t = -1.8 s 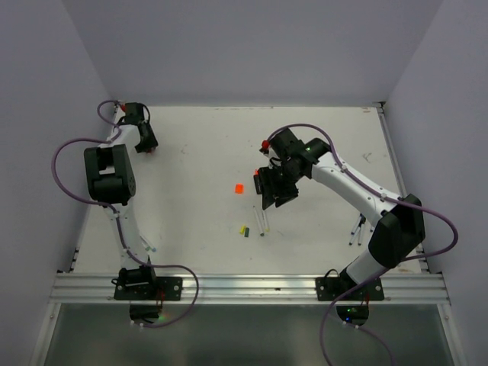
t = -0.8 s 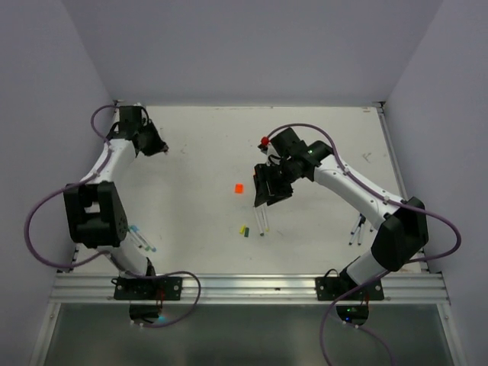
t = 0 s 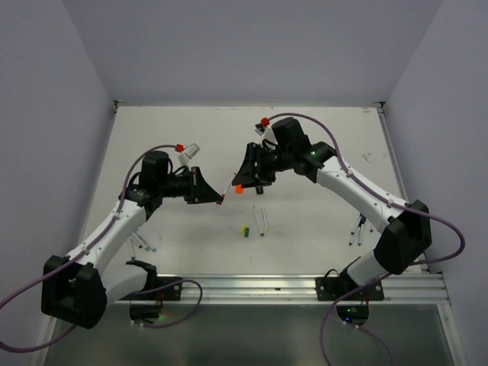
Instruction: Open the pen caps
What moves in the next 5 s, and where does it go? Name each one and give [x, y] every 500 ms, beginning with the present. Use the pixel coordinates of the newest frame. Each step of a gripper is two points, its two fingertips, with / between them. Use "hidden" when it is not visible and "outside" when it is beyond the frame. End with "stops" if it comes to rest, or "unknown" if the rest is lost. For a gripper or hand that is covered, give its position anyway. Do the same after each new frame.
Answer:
white pen with red tip: [228, 186] [233, 188] [233, 184] [233, 182] [233, 182] [234, 181] [235, 180] [237, 175] [238, 165] [253, 156] [272, 158]
red pen cap: [220, 201] [226, 199] [227, 195] [228, 194] [228, 195] [229, 194] [230, 193] [232, 190] [234, 182] [231, 185] [222, 193]
robot's left gripper: [222, 198]/[222, 198] [228, 197]/[228, 197] [230, 189]/[230, 189] [230, 192]/[230, 192] [229, 193]/[231, 193] [225, 194]/[233, 194] [230, 194]/[234, 194] [236, 195]/[236, 195] [236, 188]/[236, 188] [232, 179]/[232, 179] [224, 192]/[225, 192]
robot's right gripper: [233, 182]/[242, 185] [229, 182]/[236, 185] [230, 187]/[237, 190] [230, 184]/[237, 187] [229, 183]/[230, 184] [230, 182]/[231, 182] [230, 181]/[231, 182] [231, 181]/[231, 182] [231, 170]/[231, 170] [240, 157]/[241, 157] [264, 157]/[265, 157]

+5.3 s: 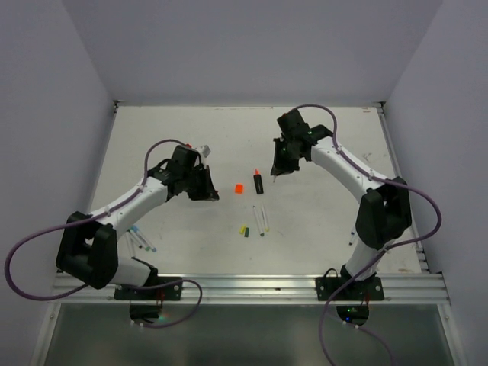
white pen with red tip: [276, 171] [300, 182] [309, 188] stops
red pen cap: [216, 195] [200, 194] [194, 194] stops
white pen with black tip: hidden hidden hidden hidden hidden hidden [361, 233] [361, 233] [361, 233] [361, 232] [349, 218]
black pen cap: hidden hidden hidden hidden hidden hidden [363, 220] [363, 220] [363, 219] [365, 219] [355, 206]
robot's left gripper: [216, 197]/[217, 197] [202, 195]/[203, 194] [195, 194]/[196, 194] [191, 194]/[197, 192] [184, 193]/[199, 190] [184, 177]/[202, 175] [190, 185]/[207, 184] [192, 186]/[209, 186] stops
robot's right gripper: [274, 173]/[275, 173] [304, 187]/[306, 187] [307, 194]/[308, 194] [303, 193]/[311, 194] [303, 186]/[315, 188] [361, 192]/[373, 198] [363, 209]/[371, 213] [358, 217]/[367, 222] [360, 218]/[368, 223] [362, 218]/[367, 221] [369, 214]/[372, 216]

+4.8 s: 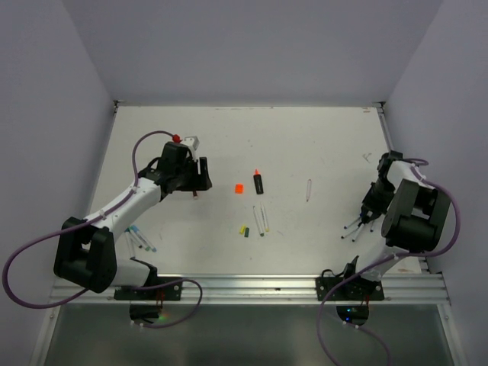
white pen with black tip: [359, 230] [333, 199] [284, 182] [278, 178] [274, 174] [271, 172] [271, 172] [262, 179] [253, 181] [249, 180] [247, 181]
black pen cap: [366, 219] [337, 185] [288, 167] [283, 163] [278, 159] [275, 157] [274, 156] [264, 163] [254, 164] stops
robot's left gripper: [194, 185]/[211, 184] [219, 181]/[230, 181] [254, 175]/[261, 175] [270, 184]/[276, 183] [272, 184]/[273, 184] [273, 180]/[273, 180] [267, 182]/[274, 180] [240, 164]/[247, 162] [251, 158]/[256, 156] [254, 161]/[255, 159] [254, 161]/[254, 161]
robot's right gripper: [365, 220]/[367, 221] [337, 182]/[339, 183] [286, 165]/[289, 166] [275, 158]/[277, 159] [269, 163]/[275, 168] [269, 170]/[271, 172] [268, 172]/[268, 172] [263, 182]/[263, 182] [252, 184]/[253, 184] [249, 180]/[249, 180] [248, 182]/[248, 182]

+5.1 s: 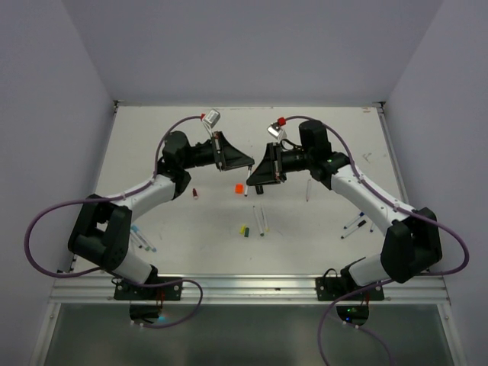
white pen with black tip: [247, 181] [246, 180] [250, 196] [298, 190] [320, 191] stops
black pen cap: [250, 164] [248, 163] [241, 143] [208, 178] [191, 193] [187, 197] stops
white pen with blue tip: [354, 220] [354, 220] [354, 220] [354, 220] [354, 220] [354, 220] [354, 220] [354, 220] [352, 216] [349, 207] [346, 198]
blue pen cap: [363, 213] [363, 213] hidden [363, 213] [363, 213] [363, 213] [363, 213] [363, 213] [361, 207] [357, 197] [353, 187]
robot's left gripper: [254, 161]/[254, 161] [252, 160]/[252, 160] [243, 140]/[243, 139] [208, 177]/[209, 177] [192, 190]/[193, 190] [186, 196]/[187, 196] [186, 194]/[194, 193] [184, 193]/[200, 191] [186, 192]/[202, 189] [187, 190]/[203, 187] [190, 184]/[205, 181]
robot's right gripper: [247, 182]/[248, 182] [245, 182]/[245, 182] [250, 198]/[250, 198] [300, 188]/[300, 188] [320, 193]/[320, 193] [318, 195]/[319, 195] [310, 194]/[322, 196] [346, 195]/[358, 202] [357, 206]/[368, 213] [359, 208]/[369, 215] [361, 210]/[362, 211]

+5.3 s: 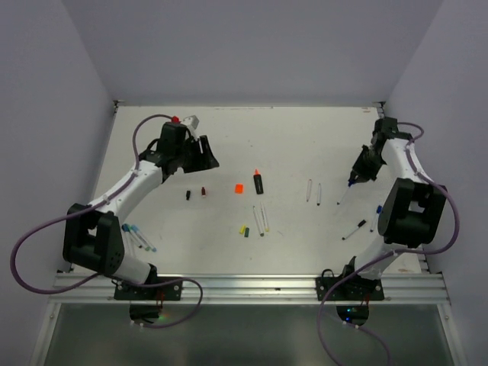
white pen with blue tip: [344, 194] [317, 184] [290, 173] [274, 167] [274, 163] [274, 159] [270, 163] [261, 167] [254, 170] [253, 175] [265, 186]
blue pen cap: [351, 182] [323, 171] [296, 159] [278, 151] [279, 147] [278, 143] [274, 147] [264, 151] [256, 153] [253, 150] [242, 147]
robot's left gripper: [205, 167]/[218, 164] [257, 161]/[267, 162] [272, 177]/[283, 179] [277, 177]/[278, 177] [279, 172]/[280, 172] [279, 169]/[279, 169] [251, 155]/[260, 152] [260, 151]/[263, 148] [261, 150]/[262, 149] [260, 150]/[261, 149] [243, 142]/[246, 141]
robot's right gripper: [350, 181]/[352, 182] [288, 155]/[290, 156] [281, 149]/[282, 150] [278, 148]/[280, 149] [275, 158]/[279, 161] [272, 158]/[273, 159] [269, 166]/[270, 166] [257, 167]/[258, 167] [254, 170]/[254, 170] [254, 171]/[254, 171] [261, 190]/[261, 190]

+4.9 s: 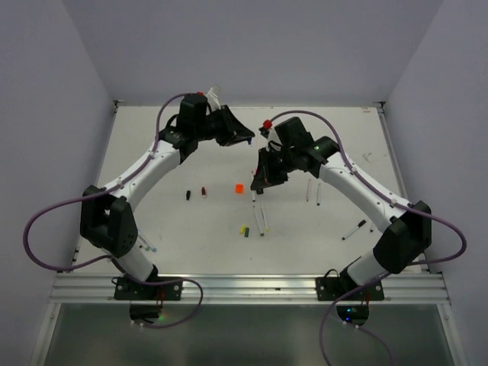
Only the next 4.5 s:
white pen with blue tip: [253, 187] [294, 187] [310, 193] stops
blue pen cap: [249, 140] [220, 168] [202, 184] [196, 191] [194, 195] stops
white pen with black cap: [354, 230] [354, 230] [354, 230] [354, 230] [354, 230] [354, 230] [354, 230] [354, 230] [354, 230] [336, 192]
robot's left gripper: [251, 136]/[253, 134] [217, 176]/[220, 176] [203, 180]/[206, 180] [195, 187]/[198, 187] [193, 192]/[197, 193] [187, 192]/[202, 194] [198, 173]/[217, 174] [207, 180]/[225, 181] [206, 180]/[225, 181] [217, 168]/[234, 169]
robot's right gripper: [254, 186]/[254, 186] [300, 186]/[300, 186] [309, 192]/[309, 192] [313, 194]/[314, 194] [315, 194]/[315, 194] [311, 194]/[318, 195] [348, 196]/[359, 202] [351, 224]/[360, 231] [349, 229]/[353, 233] [346, 197]/[346, 197]

